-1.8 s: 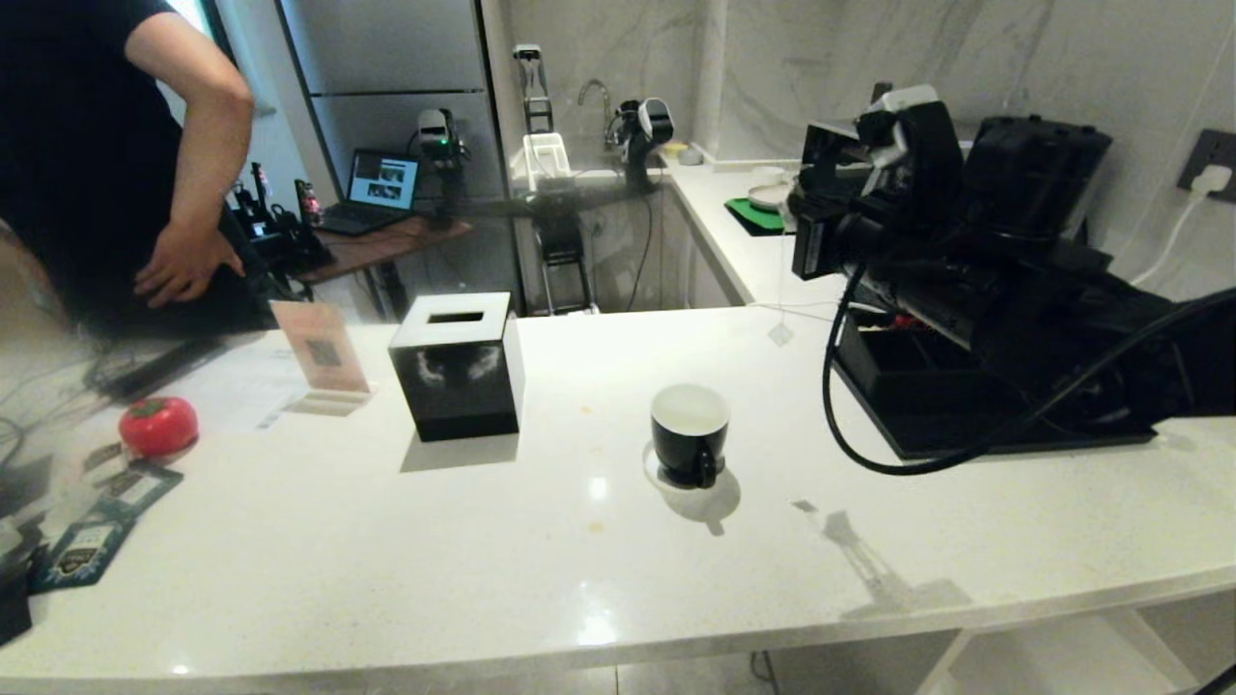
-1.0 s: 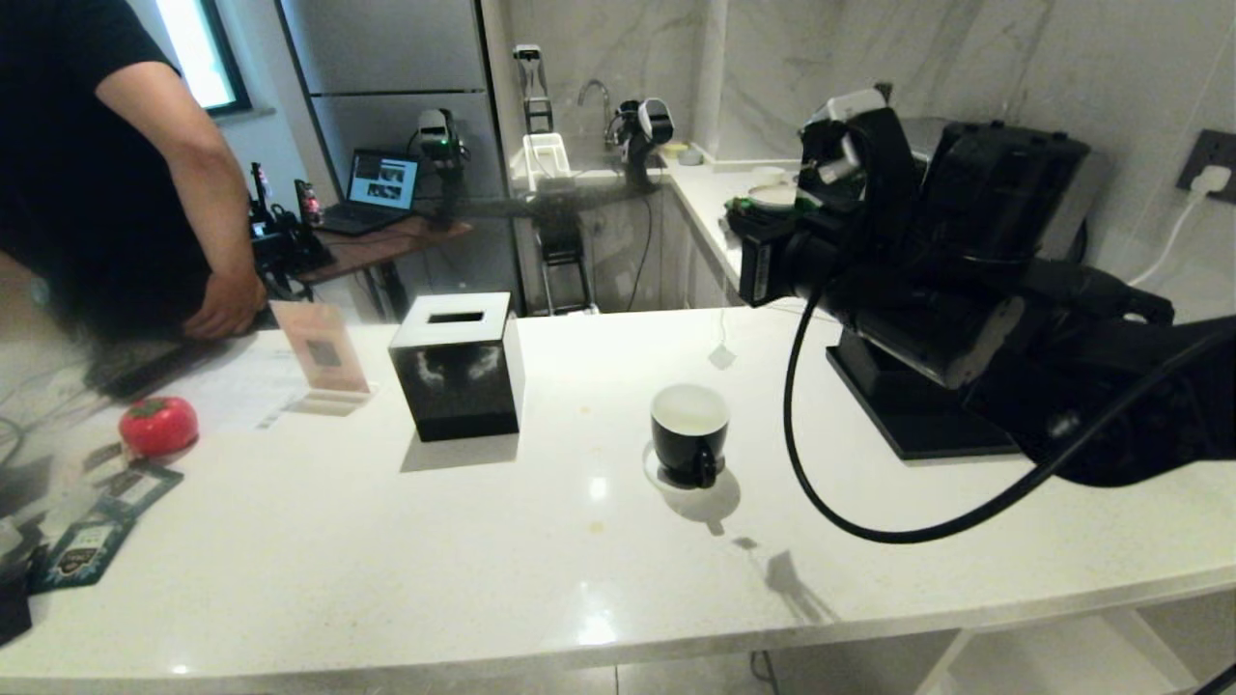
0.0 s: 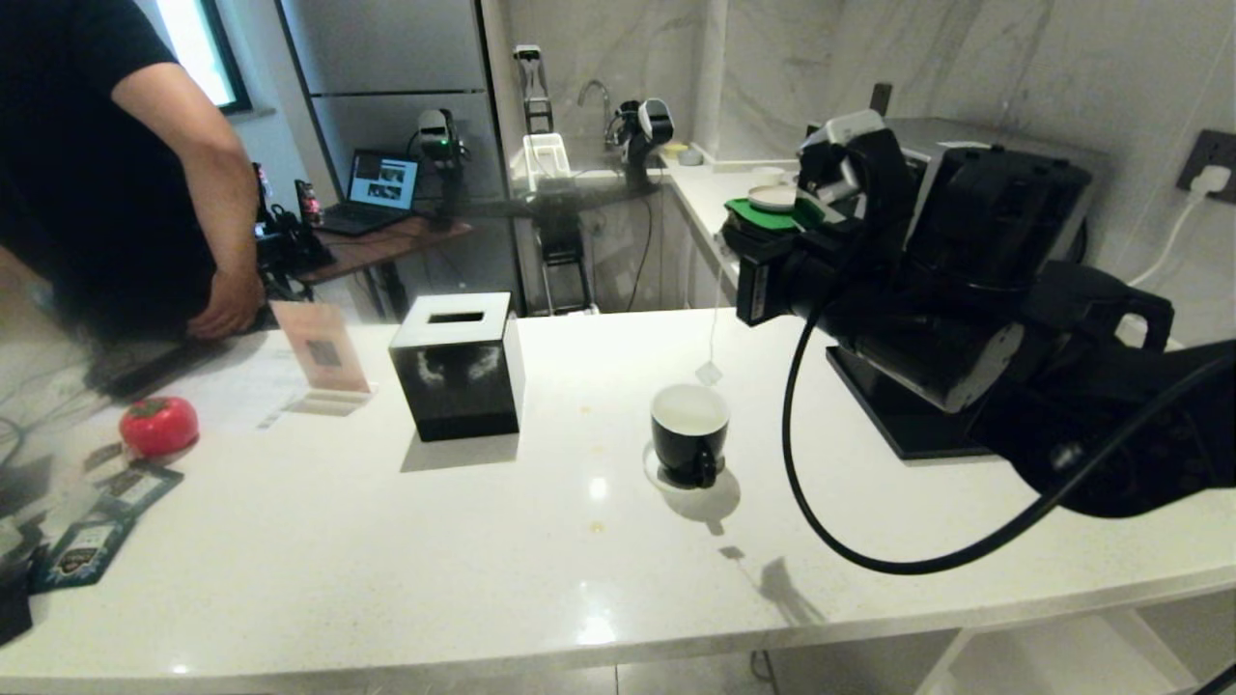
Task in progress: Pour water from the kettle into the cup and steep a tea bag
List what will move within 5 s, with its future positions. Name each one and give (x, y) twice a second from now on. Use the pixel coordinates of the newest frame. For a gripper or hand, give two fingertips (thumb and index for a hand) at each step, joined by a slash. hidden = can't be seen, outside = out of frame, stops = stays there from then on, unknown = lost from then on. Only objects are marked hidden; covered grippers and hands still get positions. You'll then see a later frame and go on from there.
hand on the right: (193, 324)/(207, 338) (238, 280)/(251, 288) (283, 235)/(296, 239) (319, 201)/(332, 202) (319, 209)/(333, 215) stops

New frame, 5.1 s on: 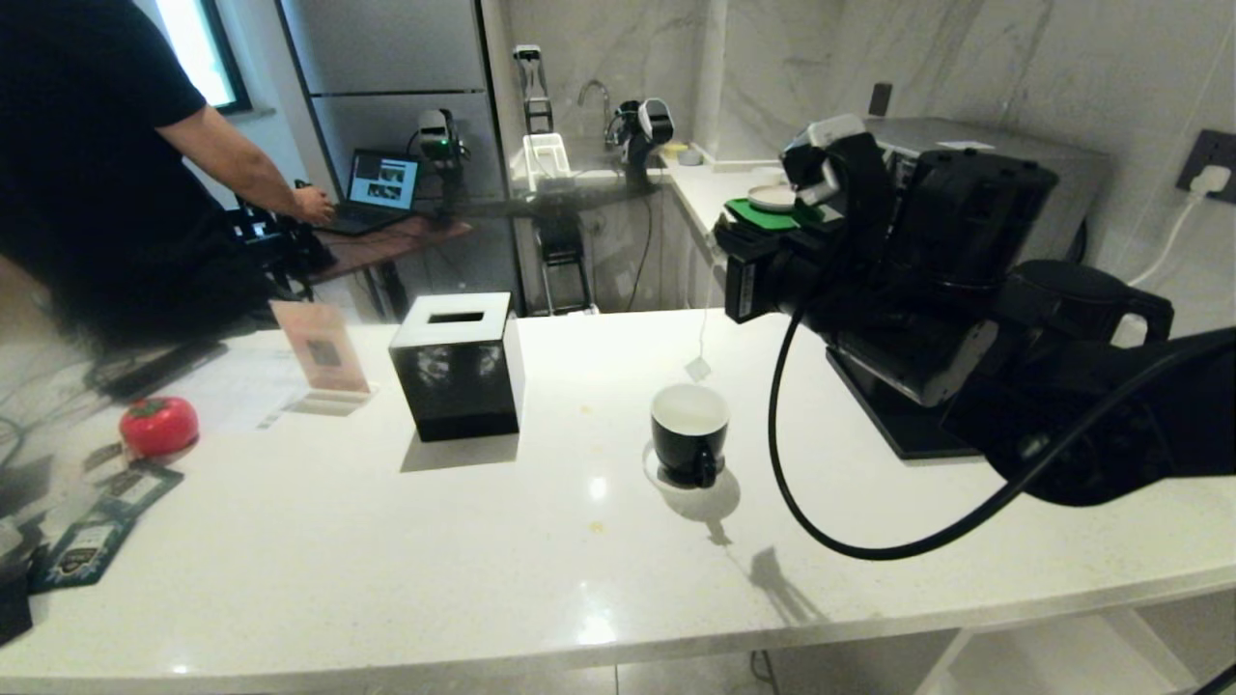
hand on the right: (321, 208)/(336, 212) (294, 152)/(312, 163) (274, 102)/(295, 119) (299, 98)/(319, 116) (325, 95)/(343, 112) (350, 99)/(367, 112) (373, 116)/(389, 119) (406, 135)/(419, 136) (431, 151)/(443, 156) stops
far-left hand of second person: outside outside outside outside outside outside outside outside (56, 232)/(64, 220) (71, 250)/(78, 237) (81, 266)/(87, 253)
robot's left gripper: outside (63, 423)/(66, 422) (273, 391)/(275, 390) (392, 377)/(394, 376) (466, 371)/(468, 370) (520, 349)/(522, 348) (566, 370)/(568, 369) (606, 371)/(608, 371) (635, 381)/(637, 382) (650, 399)/(652, 399) (636, 389)/(682, 397)

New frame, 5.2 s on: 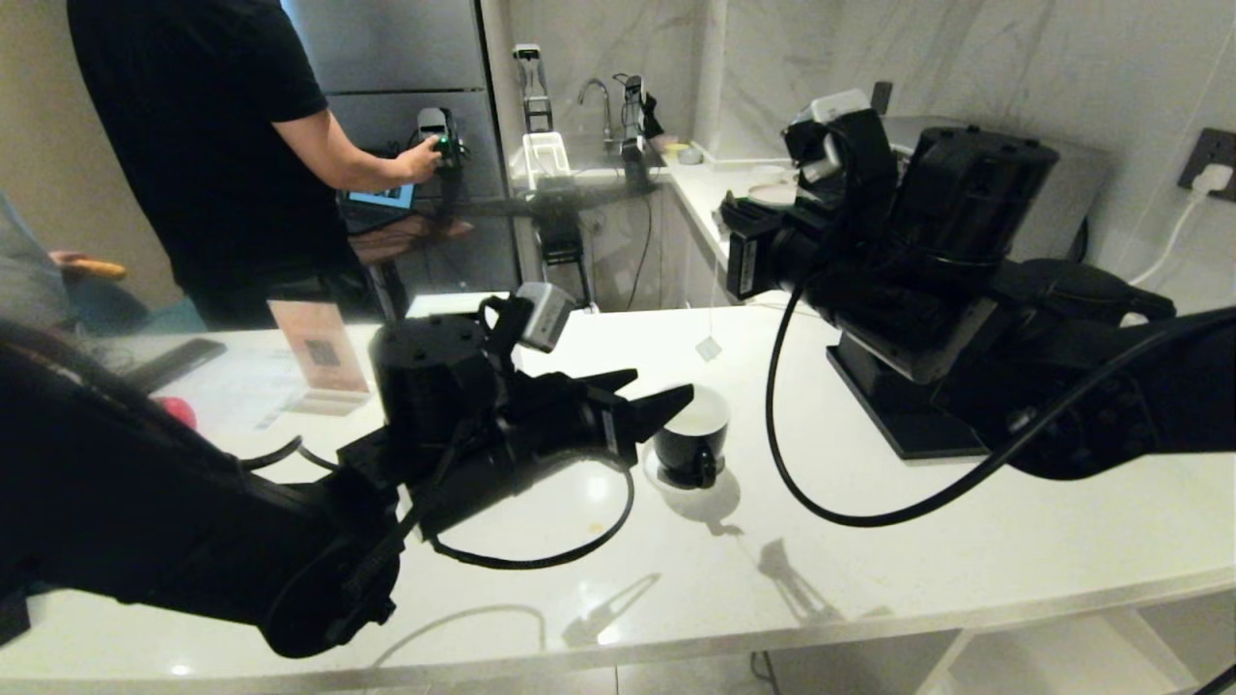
hand on the right: (429, 141)/(442, 154) (416, 137)/(430, 150) (406, 159)/(415, 170) (408, 178)/(417, 185) (411, 178)/(421, 187) (422, 179)/(431, 188) (435, 181)/(442, 189) stops
robot's left gripper: (634, 378)/(693, 388) (638, 364)/(712, 385) (648, 355)/(729, 382) (654, 344)/(737, 376) (659, 328)/(744, 362) stops
robot's right gripper: (734, 206)/(737, 205) (736, 200)/(739, 199) (739, 195)/(742, 194) (741, 189)/(744, 188) (734, 187)/(737, 186) (730, 186)/(733, 186) (721, 185)/(724, 184) (711, 187)/(715, 186) stops

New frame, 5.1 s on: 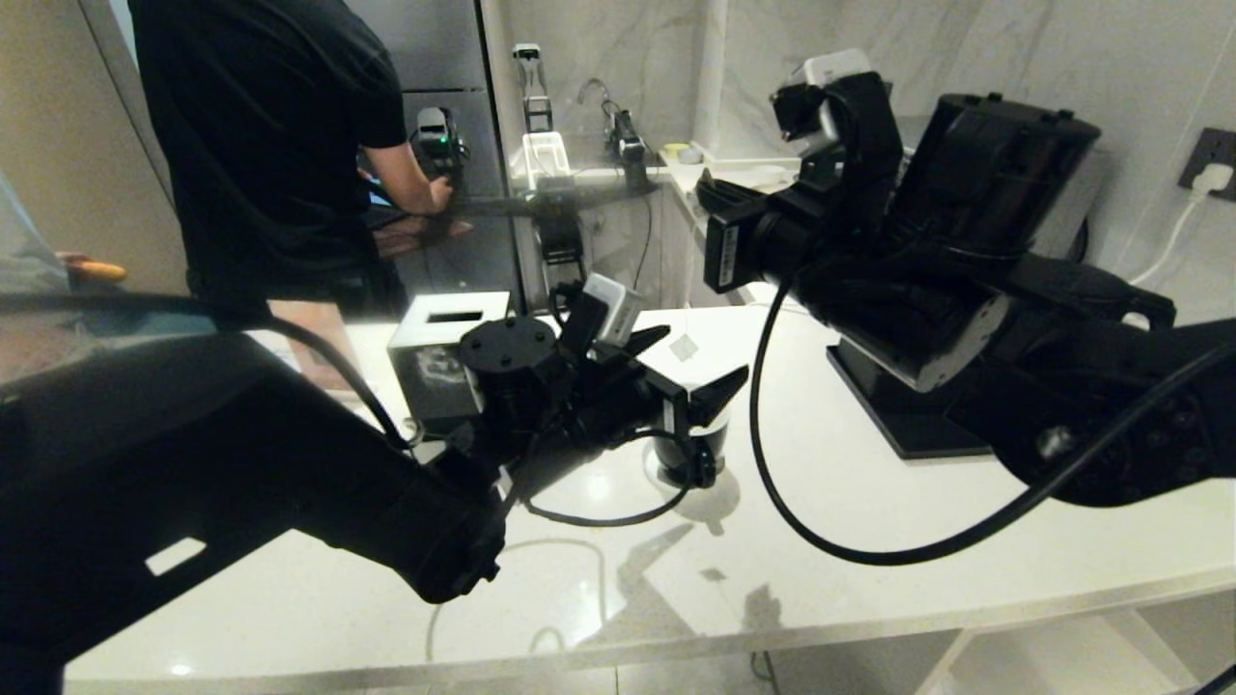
tea bag with string and tag: (693, 266) (694, 266) (697, 265) (697, 265) (697, 268) (699, 272) (700, 276) (702, 282) (703, 292) (696, 297) (689, 314)
hand on the right: (442, 180)/(452, 187) (442, 180)/(452, 188) (438, 177)/(448, 185) (423, 160)/(432, 172) (411, 150)/(421, 163) (412, 151)/(421, 165) (415, 155)/(424, 168) (422, 160)/(429, 173) (431, 169)/(439, 180) stops
robot's left gripper: (666, 333)/(748, 366) (678, 331)/(734, 353) (700, 342)/(702, 343) (699, 343)/(701, 343) (698, 341)/(700, 342) (697, 335)/(699, 335) (692, 334)/(694, 335) (689, 330)/(691, 331) stops
robot's right gripper: (708, 187)/(711, 186) (708, 188)/(711, 187) (707, 190)/(710, 189) (707, 191)/(710, 190) (708, 204)/(712, 203) (716, 212)/(720, 211) (725, 226)/(728, 225) (720, 237)/(723, 236) (722, 256)/(724, 256) (719, 265)/(730, 262) (695, 264)/(757, 246)

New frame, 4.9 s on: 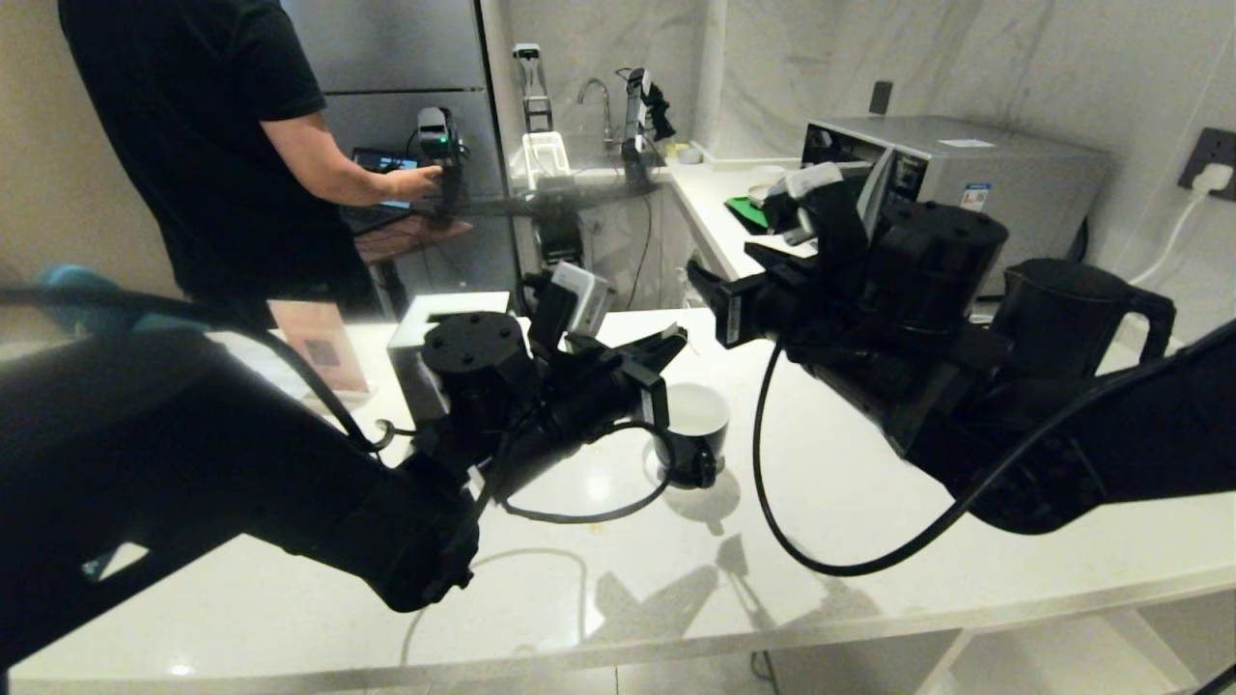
tea bag with string and tag: (689, 301) (686, 392) (688, 398) (686, 399) (682, 403) (680, 404) (679, 401) (678, 398) (675, 397) (673, 401) (680, 406)
hand on the right: (435, 168)/(442, 180) (432, 167)/(440, 179) (419, 154)/(427, 168) (404, 167)/(412, 175) (404, 183)/(414, 190) (418, 190)/(427, 198) (425, 194)/(435, 202) (432, 197)/(442, 206) stops
robot's left gripper: (682, 333)/(684, 334) (681, 331)/(683, 332) (678, 328)/(680, 329) (677, 326)/(679, 326) (678, 321)/(680, 322) (679, 319)/(681, 320) (677, 305)/(679, 306) (674, 298)/(676, 299) (670, 301)/(673, 301) (672, 302)/(674, 302) (683, 306)/(685, 307)
robot's right gripper: (697, 264)/(754, 247) (690, 279)/(770, 255) (690, 279)/(779, 254) (697, 278)/(790, 252) (740, 261)/(836, 239) (863, 263)/(892, 258) (972, 284)/(975, 284) (1116, 382)/(1119, 382) outside outside outside

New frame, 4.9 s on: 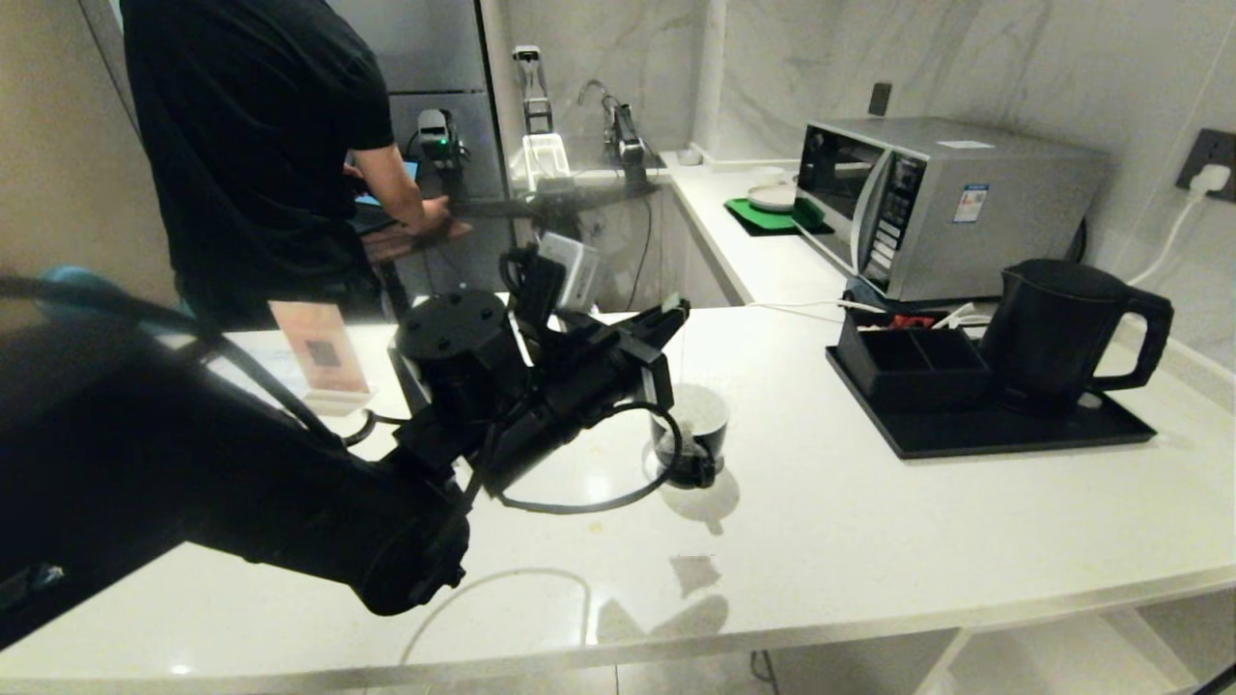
tea bag with string and tag: (682, 405) (674, 407) (675, 406) (681, 399) (689, 387) (695, 381) (697, 393) (697, 398) (696, 404) (695, 412) (695, 419)
hand on the right: (440, 199)/(450, 208) (440, 195)/(450, 203) (426, 183)/(435, 186) (414, 172)/(423, 178) (406, 163)/(413, 174) (399, 159)/(405, 174) (397, 172)/(404, 183) (396, 178)/(404, 186) (395, 183)/(404, 189) (398, 190)/(409, 194) (407, 197)/(422, 201)
robot's left gripper: (682, 306)/(684, 306) (684, 306)/(686, 307) (685, 306)/(687, 307) (690, 302)/(692, 302) (696, 288)/(698, 288) (702, 271)/(704, 271) (703, 288)/(705, 289) (707, 300)/(709, 300) (707, 313)/(710, 313) (710, 333)/(712, 334) (714, 349)/(716, 350)

